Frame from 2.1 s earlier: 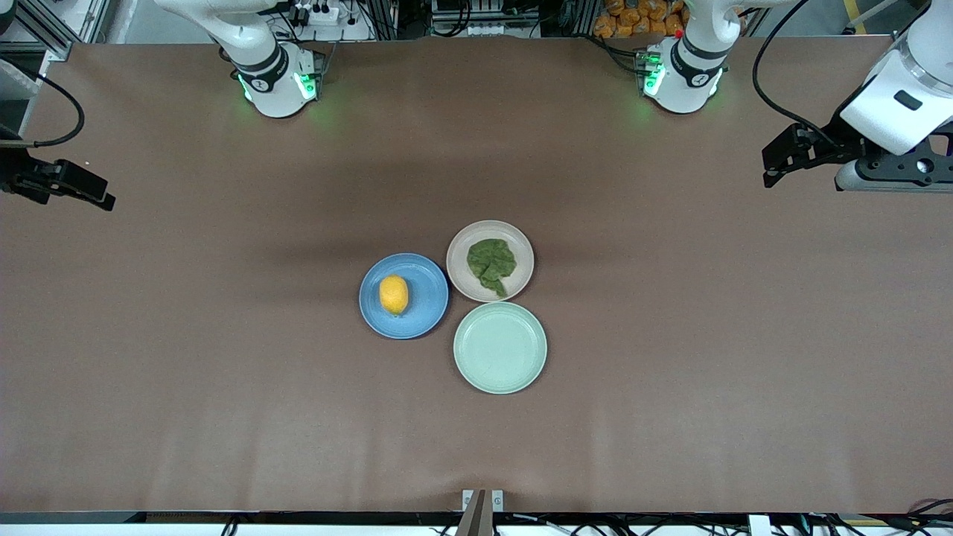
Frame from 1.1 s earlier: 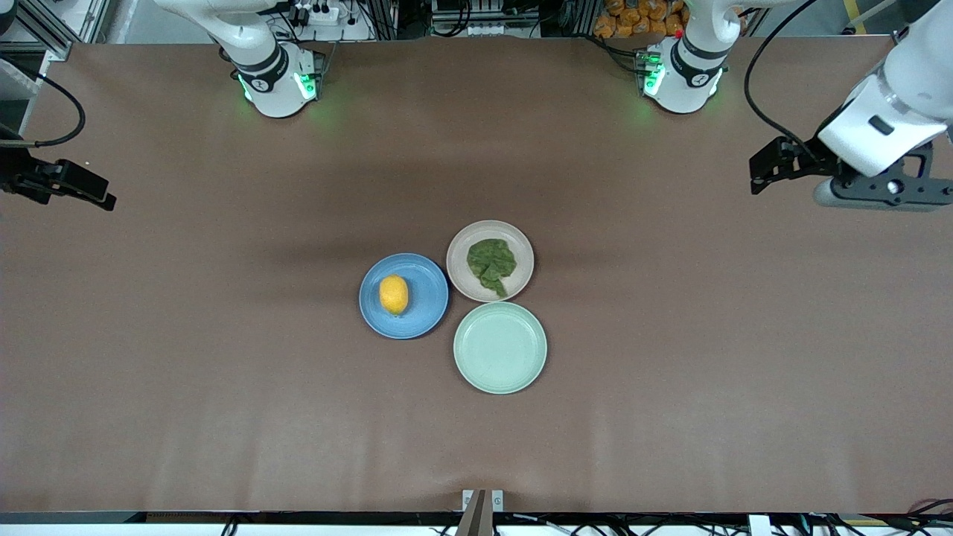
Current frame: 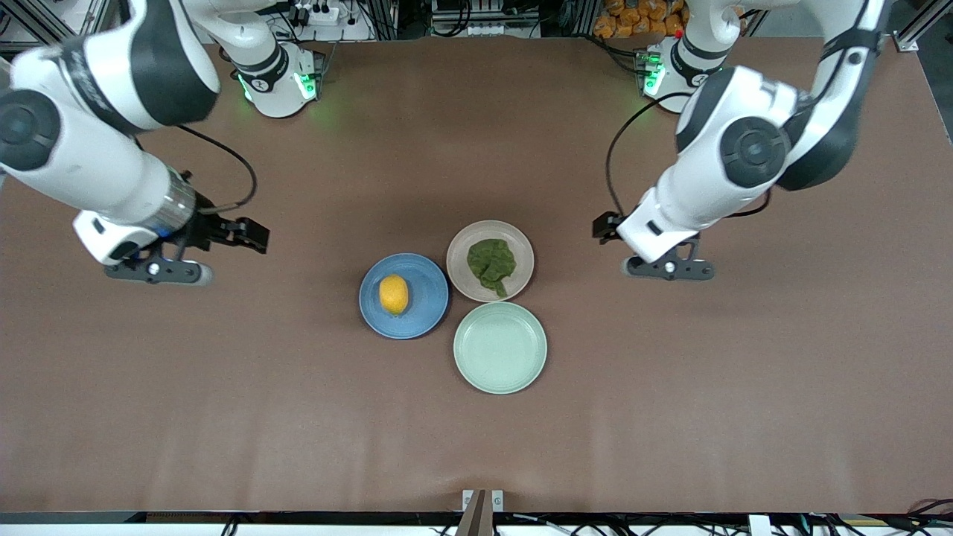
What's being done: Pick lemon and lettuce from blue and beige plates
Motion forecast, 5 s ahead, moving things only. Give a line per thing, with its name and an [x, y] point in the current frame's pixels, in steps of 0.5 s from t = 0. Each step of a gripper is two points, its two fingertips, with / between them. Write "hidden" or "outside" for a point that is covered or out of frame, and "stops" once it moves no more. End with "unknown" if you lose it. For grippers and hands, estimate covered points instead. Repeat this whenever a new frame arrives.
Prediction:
yellow lemon: [393, 295] [393, 295] [393, 295] [393, 295] [393, 297] [393, 299] [392, 299] [391, 298] [383, 297] [330, 289] [251, 280]
robot's left gripper: [602, 241]/[651, 244] [535, 254]/[579, 250] [497, 256]/[538, 250] [480, 264]/[519, 260] [475, 260]/[513, 259] [474, 266]/[511, 264] [474, 273]/[501, 271] [486, 276]/[488, 276] [490, 275]/[491, 274] [506, 277]/[508, 277] [550, 299]/[552, 299]
robot's right gripper: [211, 245]/[263, 248] [263, 269]/[310, 274] [320, 285]/[363, 295] [352, 289]/[391, 300] [368, 289]/[406, 299] [370, 293]/[407, 303] [376, 291]/[412, 302] [380, 295]/[407, 303] [375, 295]/[402, 303] [316, 280]/[345, 287] [242, 278]/[273, 283]

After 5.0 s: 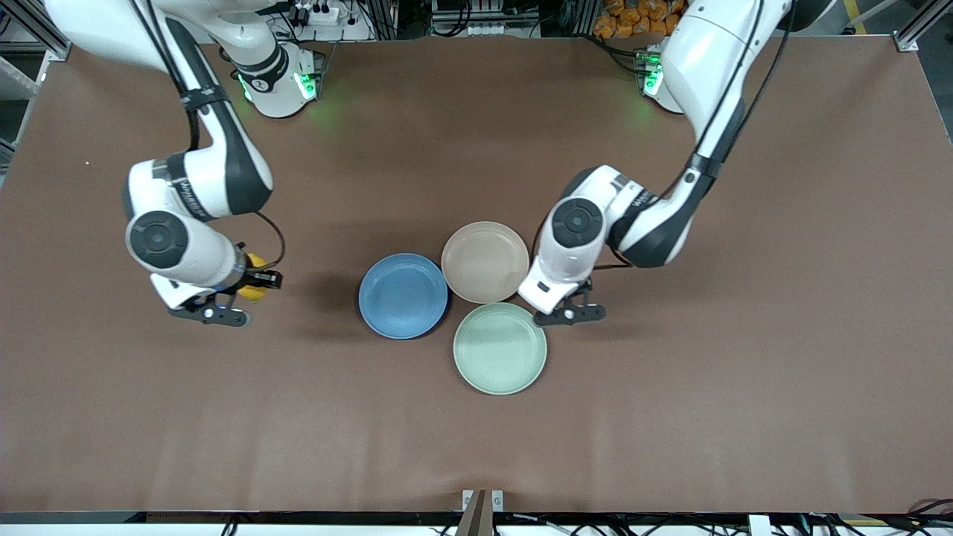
yellow lemon: [250, 280] [236, 280] [222, 280] [227, 282] [234, 284] stops
robot's left gripper: [551, 299]/[553, 299] [611, 322]/[613, 322] [661, 332]/[663, 333] [674, 333]/[689, 336] [661, 321]/[702, 324] [666, 293]/[708, 294] [675, 261]/[720, 261] [682, 266]/[731, 267] [702, 255]/[757, 256] [717, 227]/[777, 230] [734, 181]/[797, 184]
robot's right gripper: [240, 278]/[271, 283] [197, 282]/[227, 285] [207, 282]/[235, 282] [218, 285]/[245, 284] [221, 288]/[255, 285] [196, 286]/[239, 284] [154, 285]/[203, 285] [98, 261]/[150, 264] [48, 221]/[102, 226] [31, 201]/[88, 205] [25, 199]/[83, 204]

